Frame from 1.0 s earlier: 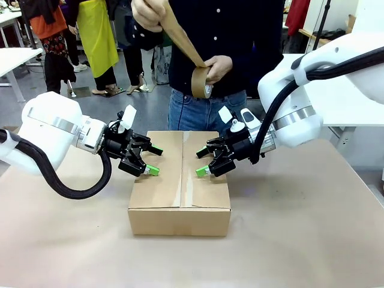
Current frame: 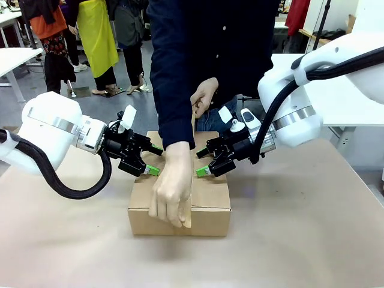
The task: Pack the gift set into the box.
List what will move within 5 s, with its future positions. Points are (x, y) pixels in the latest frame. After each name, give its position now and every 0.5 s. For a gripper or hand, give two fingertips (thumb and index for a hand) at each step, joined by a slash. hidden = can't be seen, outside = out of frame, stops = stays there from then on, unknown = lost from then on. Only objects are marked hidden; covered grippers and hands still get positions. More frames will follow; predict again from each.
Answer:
brown tape roll: (193, 106) (191, 110) (188, 110) (188, 110) (186, 117) (186, 124) (186, 129) (187, 132) (189, 134) (197, 128) (217, 125)
brown tape strip: (190, 166) (189, 169) (184, 164) (184, 164) (183, 168) (183, 172) (182, 175) (182, 177) stops
hand on the left: (185, 219)/(179, 227) (182, 225)/(178, 237) (208, 208)/(191, 225) (208, 201)/(192, 225) (207, 192)/(192, 222) (204, 179)/(191, 213) (202, 162)/(190, 199) (200, 142)/(189, 175) (197, 122)/(188, 151) (194, 119)/(188, 135) (196, 118)/(194, 131)
hand on the right: (190, 103)/(196, 116) (188, 108)/(196, 119) (184, 109)/(191, 120) (184, 114)/(192, 121) (183, 122)/(192, 126) (183, 128)/(193, 131) (184, 131)/(193, 134) (186, 129)/(194, 135) (188, 128)/(195, 136) (190, 119)/(201, 130) (213, 117)/(223, 127)

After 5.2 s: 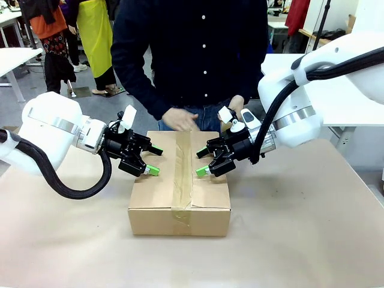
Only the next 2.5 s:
robot's left gripper: (158, 173)/(162, 153) (158, 173)/(162, 153) (158, 173)/(162, 153) (158, 173)/(162, 153) (128, 145)/(140, 130) (36, 135)/(46, 130)
robot's right gripper: (195, 157)/(196, 173) (195, 157)/(196, 173) (195, 157)/(196, 173) (195, 157)/(196, 173) (224, 129)/(230, 139) (319, 139)/(327, 136)

